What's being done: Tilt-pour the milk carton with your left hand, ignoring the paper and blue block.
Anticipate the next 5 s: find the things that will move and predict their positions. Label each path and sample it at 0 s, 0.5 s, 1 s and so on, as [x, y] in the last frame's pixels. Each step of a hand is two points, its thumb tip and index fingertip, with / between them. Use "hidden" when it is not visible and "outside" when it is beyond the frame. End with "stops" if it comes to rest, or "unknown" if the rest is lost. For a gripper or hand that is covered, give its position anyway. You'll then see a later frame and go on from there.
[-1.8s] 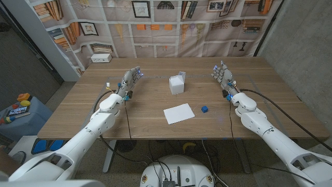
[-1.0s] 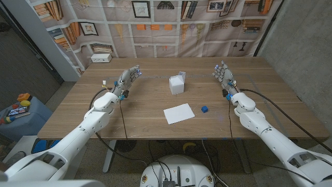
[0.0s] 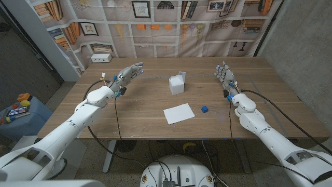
left robot hand: [142, 62]/[143, 69] [147, 64]/[147, 69] [152, 72]/[152, 66] [156, 77]/[155, 65] [159, 80]/[158, 67] [163, 83]/[161, 70] [167, 85]/[164, 72] [169, 86]/[167, 73] [171, 86]/[169, 73] [172, 86]/[171, 74] [174, 86]/[172, 75]
right robot hand: [224, 61]/[217, 66] [225, 62]/[218, 67] [225, 62]/[218, 67] [226, 62]/[219, 67] [226, 62]/[219, 66] [226, 62]/[220, 67] [228, 63]/[221, 68] [229, 64]/[222, 69] stops

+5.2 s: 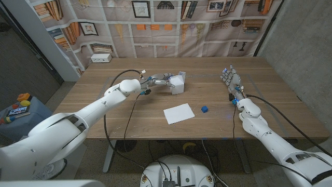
white milk carton: [177, 84] [177, 84] [177, 84] [177, 84] [177, 83] [177, 83] [176, 82] [175, 81] [173, 81] [171, 79] [169, 79]
left robot hand: [174, 86]/[173, 75] [175, 87]/[174, 75] [176, 87]/[174, 75] [177, 87]/[175, 76] [177, 87]/[175, 76] [177, 86]/[175, 76] [176, 86]/[174, 75] [174, 84]/[173, 73] [172, 84]/[171, 73] [170, 82]/[170, 72] [168, 82]/[169, 71]

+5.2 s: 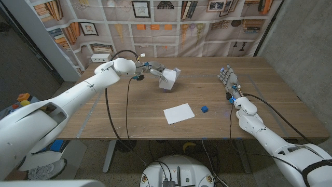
white milk carton: [168, 79] [166, 78] [165, 76] [162, 75] [159, 74] [158, 73] [157, 72] stops
left robot hand: [167, 82]/[168, 71] [166, 80]/[168, 69] [163, 79]/[167, 68] [161, 78]/[165, 67] [158, 76]/[163, 66] [156, 75]/[161, 65] [155, 75]/[161, 65] [155, 75]/[161, 65] stops
right robot hand: [228, 65]/[221, 69] [228, 65]/[221, 69] [227, 59]/[221, 62] [225, 56]/[220, 60] [223, 56]/[219, 61] [224, 58]/[218, 62] [224, 59]/[218, 63] [224, 61]/[218, 65] [225, 62]/[218, 66] stops

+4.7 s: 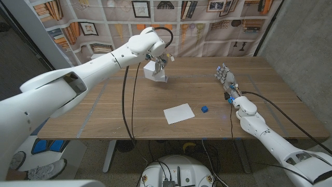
white milk carton: [155, 72] [155, 73] [155, 73] [156, 73] [158, 73] [160, 73] [163, 73] [165, 73] stops
left robot hand: [153, 75]/[159, 66] [152, 76]/[159, 67] [153, 77]/[159, 67] [155, 76]/[160, 66] [157, 76]/[161, 66] [160, 76]/[162, 65] [164, 76]/[164, 65] [167, 77]/[165, 65] stops

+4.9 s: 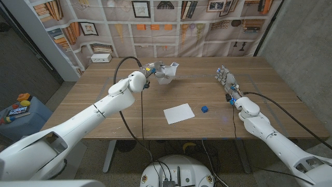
white milk carton: [167, 74] [168, 75] [169, 75] [171, 77] [171, 79] [171, 81] [170, 82] stops
left robot hand: [169, 77]/[164, 65] [170, 78]/[164, 67] [172, 78]/[165, 68] [173, 80]/[166, 70] [173, 82]/[166, 72] [173, 83]/[166, 74] [173, 84]/[165, 75] [172, 85]/[164, 76] [171, 85]/[163, 76] [169, 83]/[161, 75] [168, 82]/[159, 74]

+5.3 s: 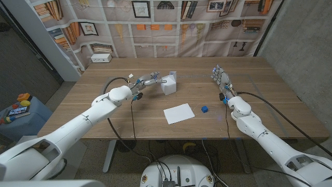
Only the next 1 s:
left robot hand: [167, 82]/[158, 73] [161, 77]/[155, 68] [157, 73]/[151, 66]

